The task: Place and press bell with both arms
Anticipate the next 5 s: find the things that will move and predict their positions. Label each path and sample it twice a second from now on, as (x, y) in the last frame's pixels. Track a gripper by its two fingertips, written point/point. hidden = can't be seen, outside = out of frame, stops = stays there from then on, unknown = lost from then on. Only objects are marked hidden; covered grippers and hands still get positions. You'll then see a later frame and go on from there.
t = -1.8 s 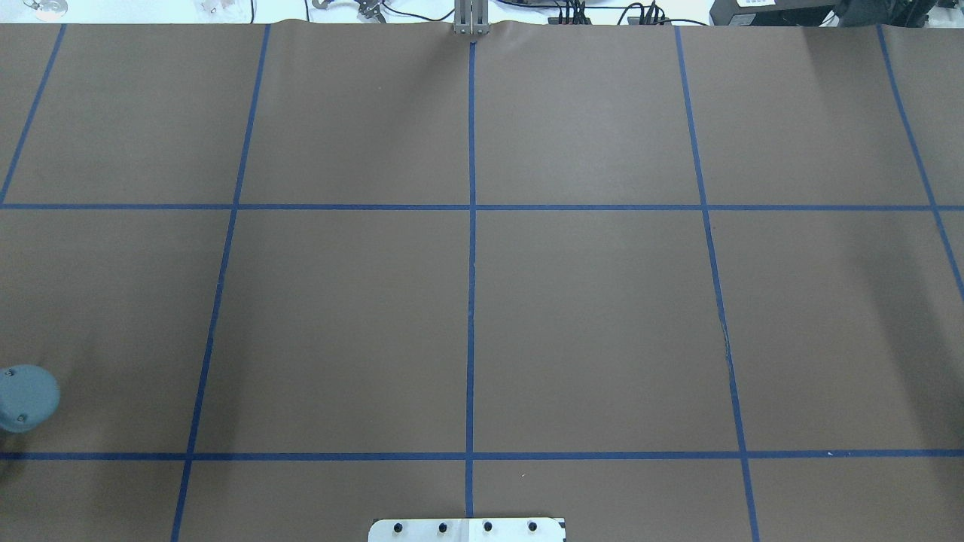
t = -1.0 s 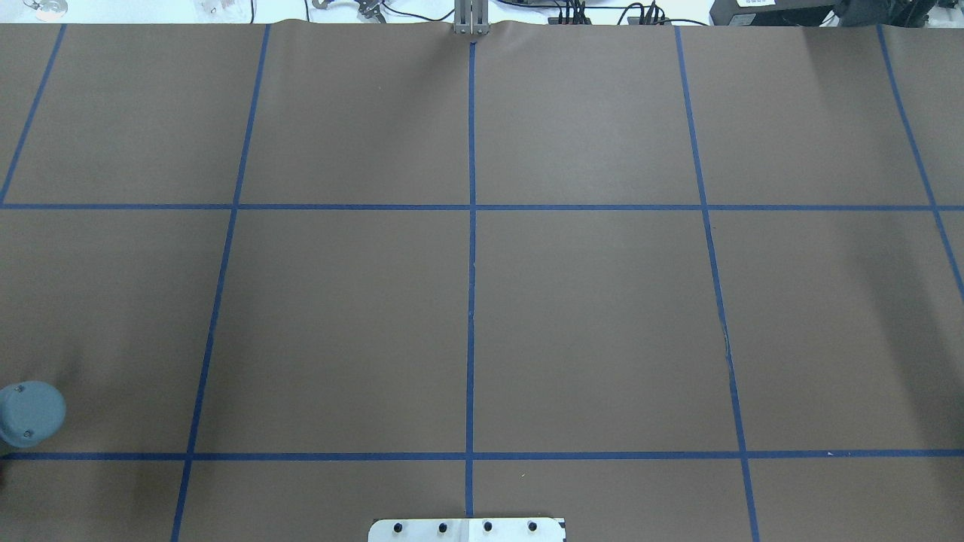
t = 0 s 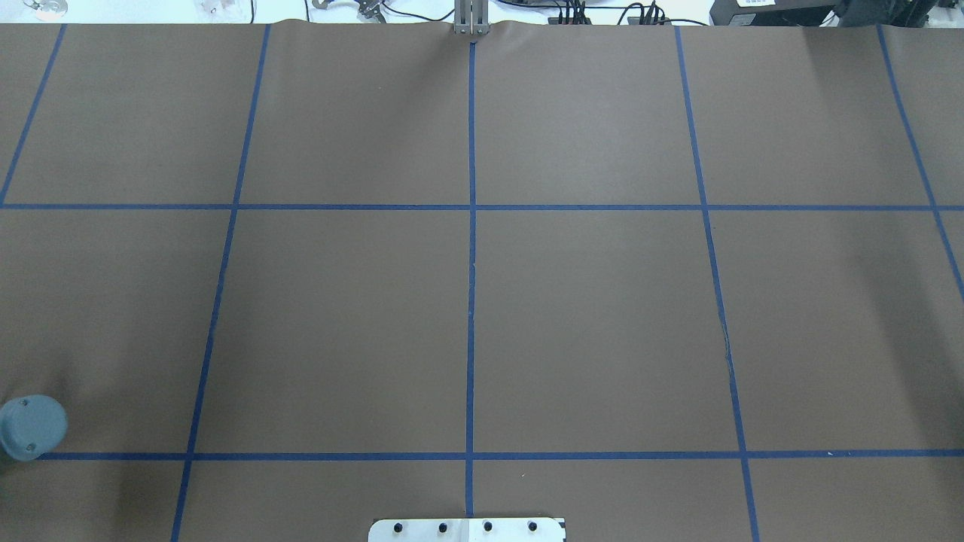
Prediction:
light blue bell: hidden hidden hidden hidden hidden hidden (388, 153) (447, 174) (470, 188) (474, 201) (477, 215)
robot's left gripper: outside outside outside outside (84, 123)/(128, 108) (261, 133)/(301, 132) (373, 148)/(409, 152) (433, 170)/(469, 175) (454, 174)/(490, 179) (455, 185)/(489, 191) (461, 196)/(501, 203)

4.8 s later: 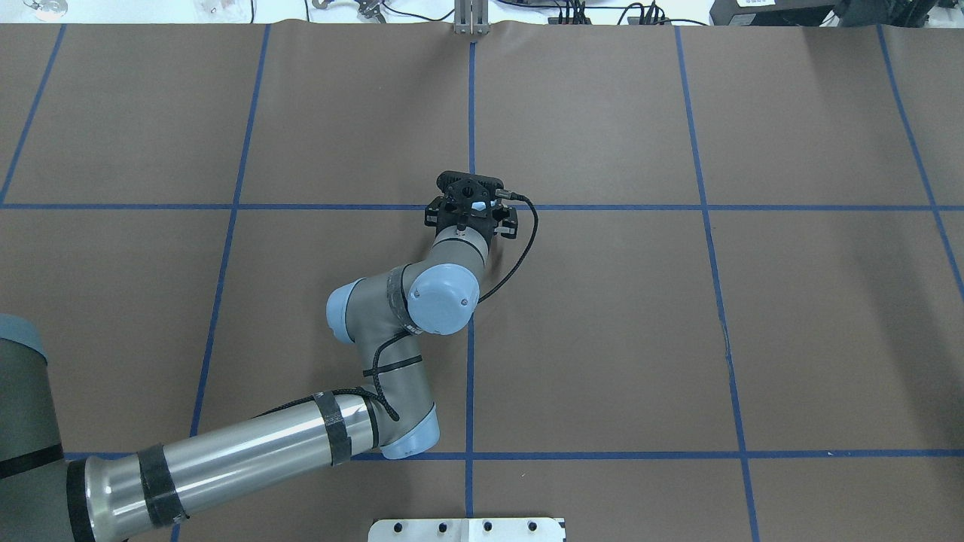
robot's left gripper: (462, 194)/(496, 200) (460, 187)/(511, 196) (416, 119)/(468, 125) (318, 79)/(371, 86) (209, 82)/(264, 93) (150, 88)/(205, 102) (134, 97)/(190, 112) (134, 101)/(188, 115) stops
robot's right gripper: outside outside outside (883, 111)/(940, 108) (721, 106)/(780, 109) (619, 139)/(625, 139) (548, 170)/(548, 170) (513, 183)/(513, 183) (497, 192)/(497, 192) (491, 198)/(491, 198) (484, 202)/(484, 202)

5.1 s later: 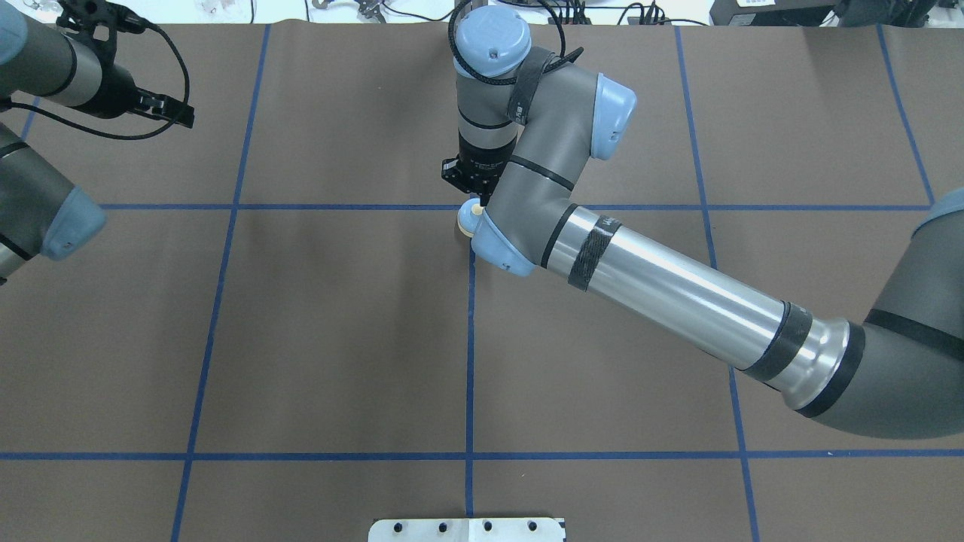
robot's left gripper: (135, 107)/(190, 121) (136, 107)/(191, 122) (138, 106)/(192, 121) (138, 106)/(192, 121) (138, 106)/(192, 121) (136, 107)/(191, 122) (126, 110)/(180, 125) (46, 99)/(102, 120) outside outside outside
robot's right gripper: (484, 202)/(484, 202) (484, 201)/(484, 201) (481, 203)/(481, 203) (481, 209)/(481, 209) (474, 203)/(474, 203) (467, 181)/(469, 181) (557, 161)/(603, 166) (727, 156)/(788, 149) (937, 181)/outside outside outside

